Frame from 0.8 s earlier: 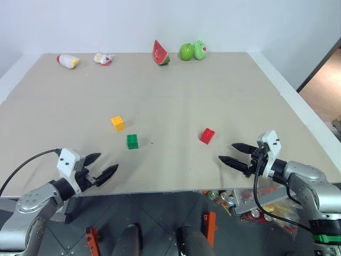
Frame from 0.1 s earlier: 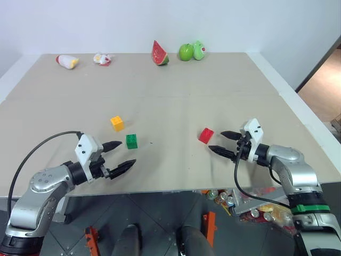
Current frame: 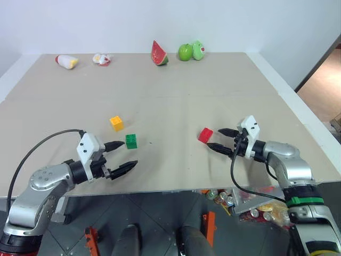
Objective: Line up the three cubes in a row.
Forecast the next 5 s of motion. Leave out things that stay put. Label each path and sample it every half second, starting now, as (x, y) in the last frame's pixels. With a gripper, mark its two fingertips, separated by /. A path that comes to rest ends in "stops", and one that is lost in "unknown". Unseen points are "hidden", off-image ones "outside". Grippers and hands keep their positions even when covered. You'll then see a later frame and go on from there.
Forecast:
red cube: (206, 135) (204, 137) (209, 151) (205, 156) (202, 160) (201, 159) stops
green cube: (131, 141) (130, 141) (130, 141) (130, 141) (129, 141) (128, 141) (128, 141) (132, 141) (149, 147) (166, 155) (168, 157)
left gripper: (125, 142)/(138, 161) (133, 143)/(146, 163) (136, 146)/(148, 167) (133, 144)/(145, 165) (123, 143)/(136, 161) (109, 137)/(121, 151) (120, 135)/(131, 150) (131, 136)/(139, 149) (147, 145)/(152, 154) (164, 151)/(169, 163) (166, 149)/(169, 166)
right gripper: (217, 131)/(206, 143) (205, 132)/(194, 142) (208, 146)/(202, 156) (201, 147)/(200, 165) (201, 143)/(205, 167) (201, 117)/(203, 143) (196, 126)/(197, 151) (195, 131)/(194, 155) (206, 130)/(203, 151) (220, 130)/(213, 150) (217, 129)/(210, 148)

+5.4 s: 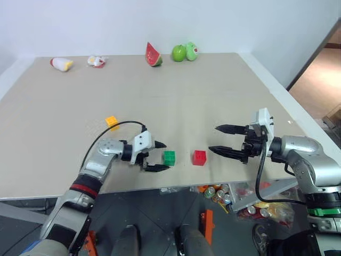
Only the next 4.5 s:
red cube: (199, 158) (196, 157) (198, 158) (199, 158) (200, 158) (200, 158) (200, 159) (200, 159) (193, 158) (190, 157)
green cube: (169, 158) (166, 158) (168, 158) (169, 158) (169, 158) (169, 158) (170, 158) (169, 158) (163, 158) (160, 158)
yellow cube: (112, 123) (109, 124) (111, 123) (111, 122) (114, 122) (127, 135) (138, 153) (140, 157) (134, 159) (130, 161)
left gripper: (167, 147)/(170, 167) (114, 142)/(125, 156) (95, 130)/(110, 140) (99, 124)/(113, 130) (109, 123)/(119, 127) (124, 135)/(130, 142) (136, 150)/(139, 161) (135, 154)/(138, 166) (115, 156)/(119, 172) (103, 157)/(108, 175)
right gripper: (215, 128)/(208, 147) (197, 117)/(190, 138) (176, 112)/(170, 135) (172, 113)/(166, 136) (175, 113)/(168, 135) (189, 116)/(182, 137) (206, 121)/(201, 142) (209, 125)/(204, 145) (226, 129)/(220, 148) (235, 132)/(229, 149)

